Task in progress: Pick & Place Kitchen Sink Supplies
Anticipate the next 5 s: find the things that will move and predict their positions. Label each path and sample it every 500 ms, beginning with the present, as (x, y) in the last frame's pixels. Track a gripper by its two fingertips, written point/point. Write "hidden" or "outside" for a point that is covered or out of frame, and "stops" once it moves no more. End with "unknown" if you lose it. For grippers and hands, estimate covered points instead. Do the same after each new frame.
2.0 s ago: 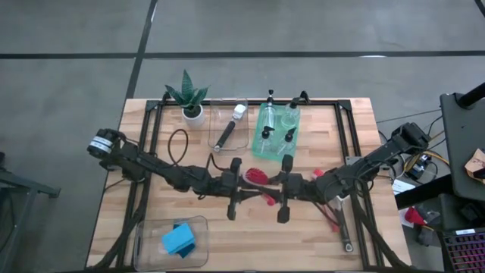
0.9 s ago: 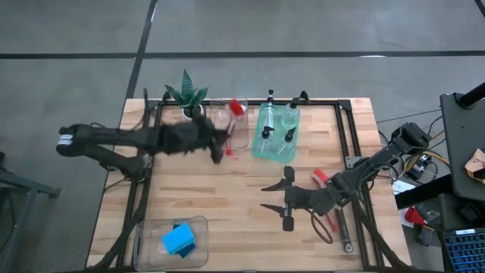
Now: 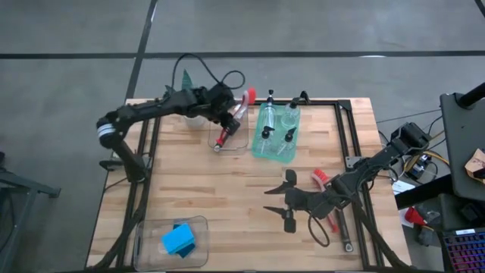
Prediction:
red dish brush: (237, 114) (231, 119) stops
red dish brush: (327, 199) (327, 199) (327, 199) (327, 199) (327, 199) (327, 199) (327, 199) (328, 199) (319, 199) (295, 206) (277, 197)
white brush with black handle: (342, 217) (342, 217) (342, 217) (342, 217) (342, 217) (342, 217) (342, 217) (343, 216) (346, 212) (345, 207) (344, 206)
robot's left gripper: (231, 118)/(232, 120) (224, 124)/(226, 125) (223, 125)/(227, 127) (231, 118)/(236, 123) (250, 136)/(252, 145) (252, 171)/(250, 181) (251, 177)/(248, 188) (250, 178)/(248, 188) (250, 180)/(247, 190) (249, 183)/(246, 194) (249, 193)/(246, 204)
robot's right gripper: (264, 206)/(265, 193) (264, 206)/(265, 194) (266, 207)/(267, 195) (274, 204)/(277, 195) (295, 196)/(299, 189) (312, 191)/(317, 186) (319, 196)/(324, 192) (323, 198)/(327, 194) (316, 200)/(317, 198) (295, 207)/(296, 206) (276, 203)/(276, 202)

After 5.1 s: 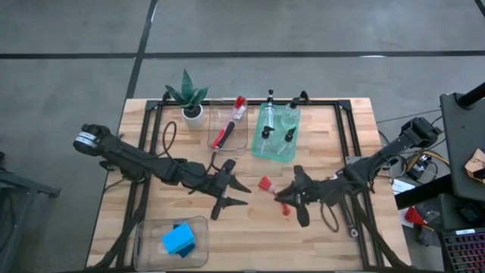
red dish brush: (274, 194) (270, 191) (267, 189) (264, 187) (263, 190) (269, 184) (259, 202) (240, 229) (238, 225) stops
robot's left gripper: (250, 193)/(248, 204) (262, 194)/(260, 204) (270, 198)/(268, 209) (271, 195)/(270, 206) (271, 198)/(270, 202) (265, 190)/(265, 192) (257, 180)/(257, 180) (255, 181)/(255, 183) (253, 185)/(252, 200) (241, 185)/(237, 201) (239, 187)/(236, 203)
robot's right gripper: (275, 199)/(275, 198) (270, 197)/(270, 196) (267, 193)/(267, 191) (265, 193)/(265, 192) (264, 196)/(264, 193) (266, 204)/(264, 191) (264, 200)/(264, 186) (269, 215)/(267, 206) (256, 231)/(252, 217) (246, 232)/(242, 220) (243, 225)/(240, 215)

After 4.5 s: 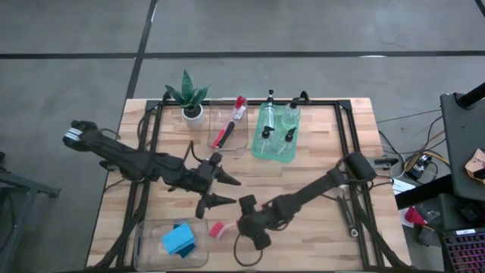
red dish brush: (238, 225) (238, 224) (238, 223) (241, 220) (251, 222) (257, 220) (250, 205) (247, 200) (244, 195) (239, 179) (233, 156)
robot's left gripper: (241, 185)/(237, 201) (239, 187)/(236, 203) (240, 187)/(236, 203) (240, 187)/(236, 203) (239, 187)/(234, 205) (243, 192)/(238, 210) (250, 197)/(246, 216) (253, 189)/(251, 208) (254, 193)/(253, 196) (252, 191)/(251, 194) (246, 160)/(246, 163)
robot's right gripper: (246, 232)/(242, 220) (243, 225)/(240, 215) (242, 227)/(240, 220) (245, 220)/(244, 219) (252, 225)/(252, 224) (262, 220)/(261, 218) (254, 201)/(253, 199) (251, 196)/(251, 194) (245, 196)/(244, 194) (246, 200)/(245, 192) (253, 206)/(252, 197)

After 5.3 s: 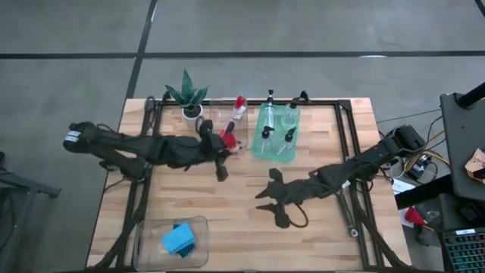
red dish brush: (229, 143) (225, 118) (228, 117) (234, 121) (239, 120) stops
white brush with black handle: (344, 206) (344, 206) (344, 206) (344, 206) (344, 206) (344, 206) (344, 206) (344, 206) (344, 206) (342, 206) (327, 209)
robot's left gripper: (241, 145)/(242, 147) (230, 107)/(232, 109) (234, 113)/(235, 114) (236, 122)/(239, 124) (231, 119)/(238, 124) (237, 115)/(241, 123) (241, 141)/(237, 155) (235, 158)/(228, 173) stops
robot's right gripper: (255, 205)/(255, 197) (259, 215)/(258, 207) (260, 216)/(259, 209) (262, 217)/(261, 209) (264, 218)/(263, 211) (277, 221)/(277, 217) (306, 206)/(309, 204) (324, 203)/(328, 200) (330, 201)/(343, 196) (332, 203)/(342, 198) (322, 204)/(327, 201)

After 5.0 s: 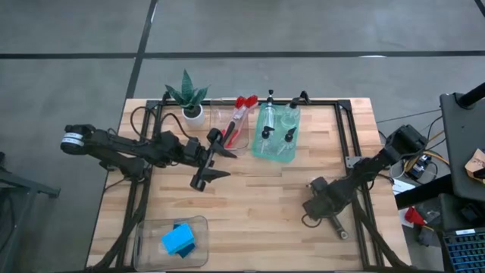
white brush with black handle: (327, 209) (300, 193) (280, 185) (259, 177) (259, 175) (257, 175) (248, 157) (239, 138) (230, 120) (232, 119) (239, 123)
robot's left gripper: (236, 158)/(230, 174) (240, 169)/(233, 184) (252, 177)/(248, 191) (262, 181)/(258, 196) (265, 182)/(262, 195) (264, 186)/(262, 192) (263, 186)/(262, 191) (253, 168)/(254, 173) (227, 127)/(230, 131) (226, 120)/(230, 123) (227, 128)/(232, 131)
robot's right gripper: (322, 204)/(327, 201) (288, 196)/(291, 191) (265, 184)/(268, 177) (255, 184)/(258, 176) (254, 182)/(257, 175) (253, 182)/(256, 173) (256, 185)/(261, 172) (261, 192)/(265, 176) (262, 203)/(265, 187) stops

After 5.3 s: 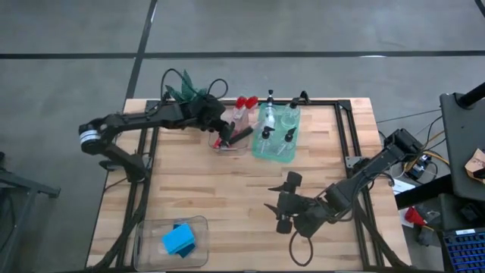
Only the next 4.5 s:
robot's left gripper: (227, 124)/(233, 128) (230, 123)/(230, 124) (213, 145)/(213, 145) (198, 157)/(198, 157) (186, 160)/(186, 160) (189, 165)/(189, 165) stops
robot's right gripper: (265, 203)/(268, 189) (266, 189)/(266, 188) (274, 188)/(274, 188) (293, 172)/(293, 172) (309, 162)/(309, 162) stops

